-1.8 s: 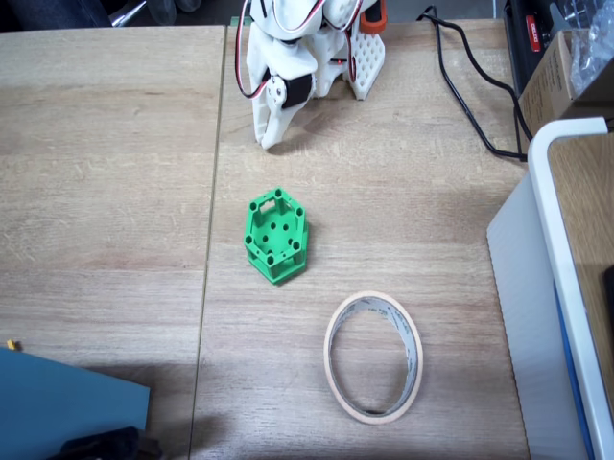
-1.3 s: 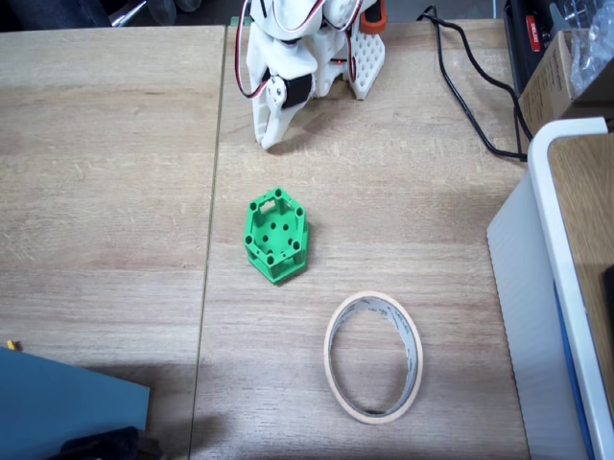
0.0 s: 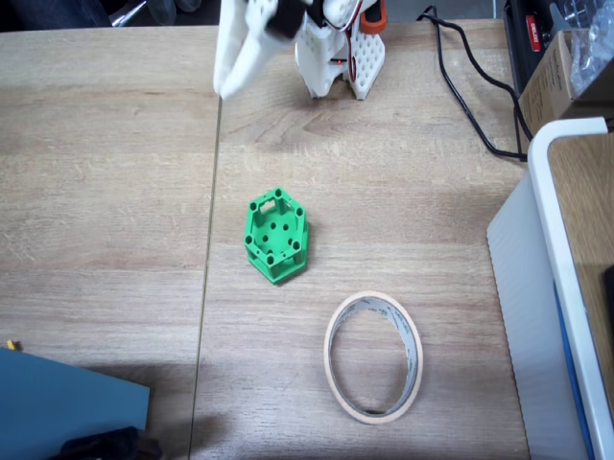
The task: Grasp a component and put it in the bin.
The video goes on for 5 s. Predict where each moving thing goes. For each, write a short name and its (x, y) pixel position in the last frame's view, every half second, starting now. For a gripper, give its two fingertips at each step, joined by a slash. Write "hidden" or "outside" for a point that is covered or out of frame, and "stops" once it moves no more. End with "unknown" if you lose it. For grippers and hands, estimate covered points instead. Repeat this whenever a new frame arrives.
gripper: (224, 121)/(224, 121) (231, 117)/(231, 117) (254, 166)/(255, 166) (263, 183)/(277, 194) (268, 188)/(283, 201) (267, 188)/(282, 201) (227, 207)/(240, 222) (231, 212)/(245, 227) (242, 218)/(255, 232) (260, 210)/(275, 223) (267, 199)/(281, 212)

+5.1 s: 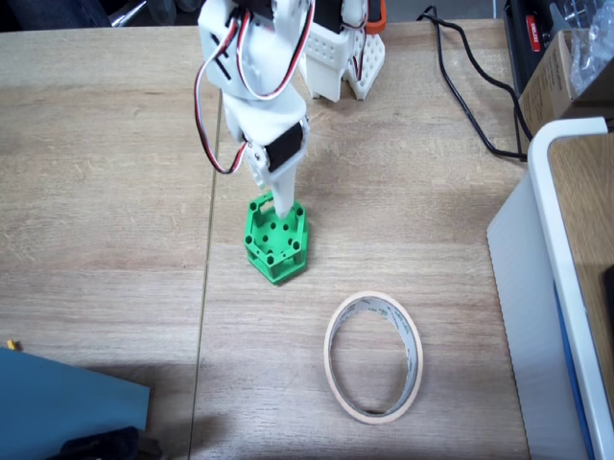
green hexagonal plastic component: (276, 237) (276, 237) (278, 235) (280, 232) (270, 237) (250, 272) (312, 332) (366, 361) (381, 364) (375, 354) (371, 353)
gripper: (267, 199)/(281, 212) (268, 199)/(282, 212) (271, 199)/(285, 211) (271, 198)/(274, 201) (269, 200)/(272, 202) (237, 223)/(240, 225) (306, 268)/(310, 269) (355, 288)/(359, 290) (367, 288)/(371, 290) (365, 281)/(368, 283) (365, 275)/(369, 278)

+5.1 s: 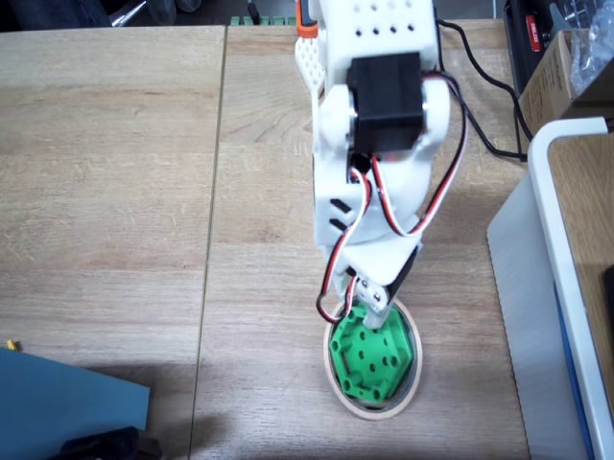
gripper: (363, 276)/(371, 280) (365, 277)/(384, 287) (326, 253)/(333, 257) (233, 209)/(233, 209) (247, 165)/(247, 165) (274, 165)/(274, 165) (280, 169)/(280, 169) (270, 161)/(270, 161) (268, 157)/(268, 158) (273, 153)/(273, 153) (280, 145)/(280, 146)

